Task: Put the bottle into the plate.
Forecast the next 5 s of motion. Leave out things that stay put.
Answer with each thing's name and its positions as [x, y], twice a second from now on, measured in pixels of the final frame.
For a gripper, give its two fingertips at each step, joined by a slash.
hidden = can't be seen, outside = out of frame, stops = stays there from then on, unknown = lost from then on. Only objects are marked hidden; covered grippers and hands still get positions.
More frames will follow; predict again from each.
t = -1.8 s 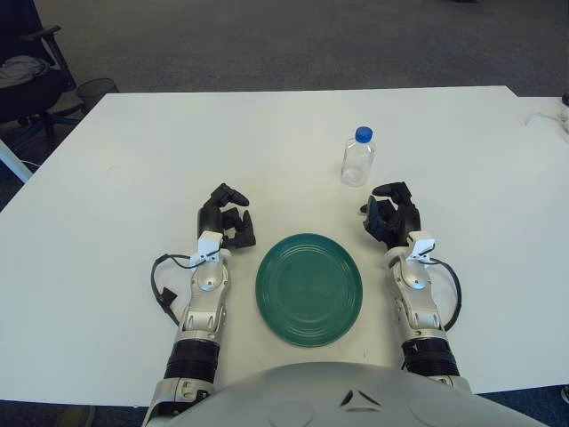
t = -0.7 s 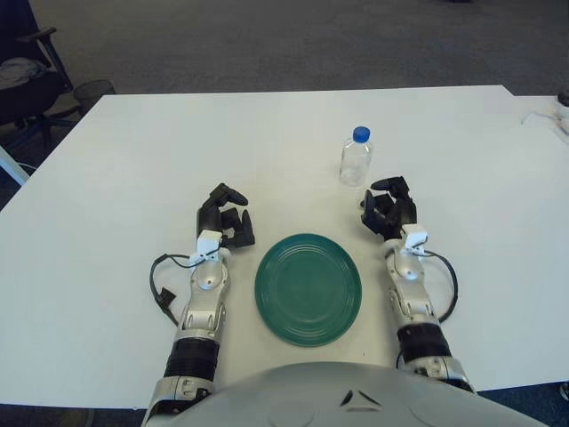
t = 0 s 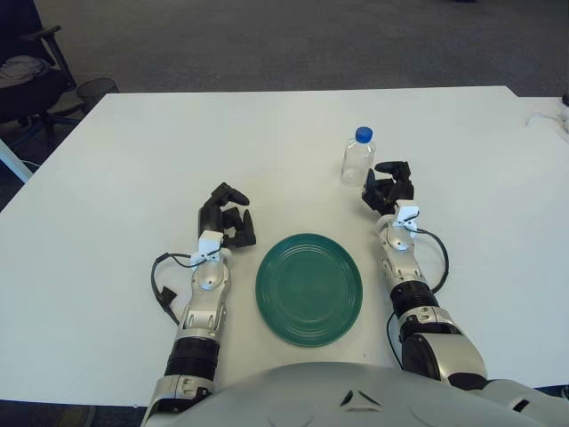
right gripper: [371, 169]/[375, 168] [367, 165]/[371, 165] [371, 168]/[374, 169] [375, 171]/[378, 172] [400, 173]/[405, 174] [416, 175]/[420, 176] [382, 186]/[404, 166] [355, 200]/[398, 155] [348, 205]/[393, 147] [346, 194]/[393, 138] [344, 179]/[394, 127]

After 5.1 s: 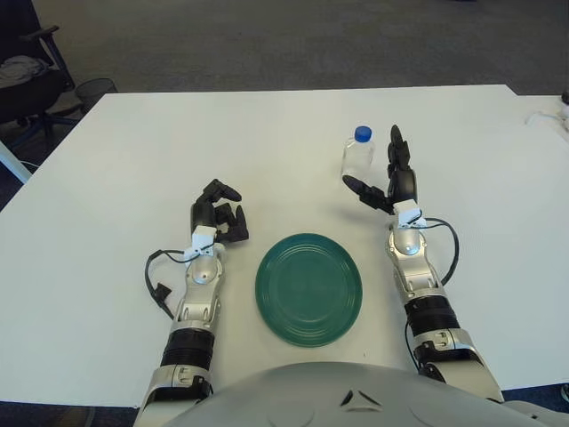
clear plastic bottle with blue cap: [358, 157] [358, 157] [358, 157] [358, 157] [358, 157] [358, 157] [360, 146] stops
right gripper: [343, 176]/[395, 125] [343, 177]/[395, 126] [345, 179]/[395, 128] [345, 179]/[396, 128] [345, 180]/[396, 129] [350, 171]/[397, 135] [354, 155]/[399, 130] [355, 153]/[400, 133] [354, 154]/[398, 133] [350, 156]/[393, 134] [345, 159]/[386, 134]

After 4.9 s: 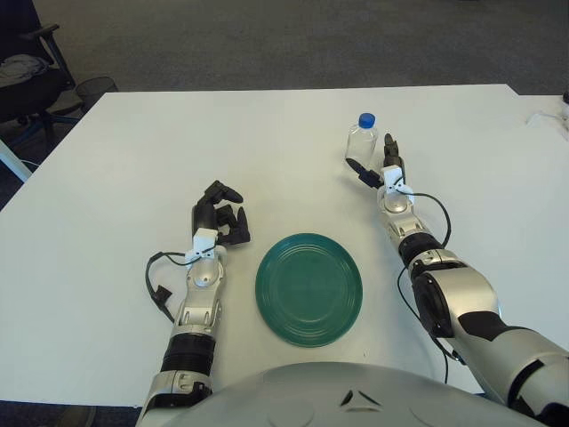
clear plastic bottle with blue cap: [361, 143] [360, 143] [359, 142] [359, 142] [358, 142] [358, 142] [356, 142] [354, 142] [352, 144] [347, 149] [343, 153]
right gripper: [346, 159]/[388, 134] [341, 159]/[382, 132] [338, 158]/[378, 130] [340, 156]/[378, 129] [341, 154]/[379, 128] [340, 151]/[378, 127] [337, 151]/[375, 125] [335, 153]/[370, 129] [334, 155]/[364, 136] [335, 157]/[356, 141] [335, 158]/[351, 145]

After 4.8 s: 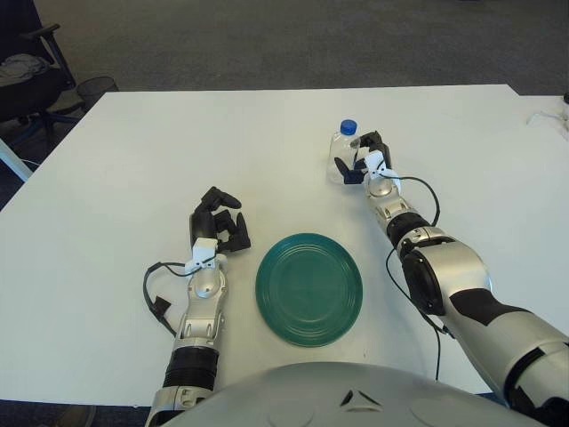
clear plastic bottle with blue cap: [343, 153] [343, 153] [343, 153] [344, 152] [343, 139] [337, 118] [326, 131] [314, 179] [328, 198] [333, 236] [336, 240]
right gripper: [335, 158]/[350, 145] [336, 158]/[352, 144] [337, 158]/[353, 142] [338, 157]/[355, 139] [338, 146]/[357, 125] [332, 130]/[352, 102] [323, 149]/[335, 111] [317, 205]/[316, 158] [335, 223]/[322, 179] [344, 258]/[324, 216] [349, 260]/[327, 220]

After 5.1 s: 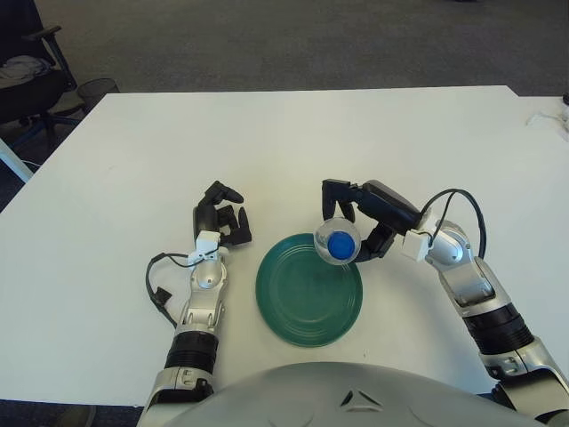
clear plastic bottle with blue cap: [337, 241] [335, 248] [333, 254] [331, 258] [329, 260] [319, 278] [309, 297] [297, 310] [280, 303] [278, 298] [278, 298]
left gripper: [242, 207]/[244, 201] [242, 206]/[244, 200] [243, 206]/[244, 199] [244, 203]/[244, 197] [244, 202]/[245, 196] [246, 201]/[247, 195] stops
right gripper: [350, 261]/[327, 221] [350, 267]/[325, 228] [350, 273]/[322, 236] [349, 272]/[318, 240] [347, 271]/[315, 242] [343, 274]/[304, 238] [340, 278]/[294, 234] [337, 279]/[284, 229] [338, 275]/[280, 216] [340, 263]/[283, 201] [340, 223]/[298, 153]

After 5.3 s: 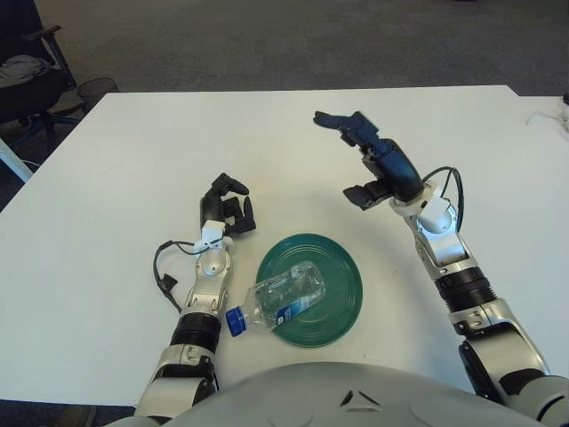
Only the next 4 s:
right gripper: [345, 191]/[315, 119] [365, 189]/[350, 118] [365, 190]/[352, 121] [362, 184]/[355, 144] [360, 177]/[360, 159] [363, 173]/[366, 159] [363, 174]/[365, 163] [368, 189]/[367, 181] [370, 190]/[370, 184]

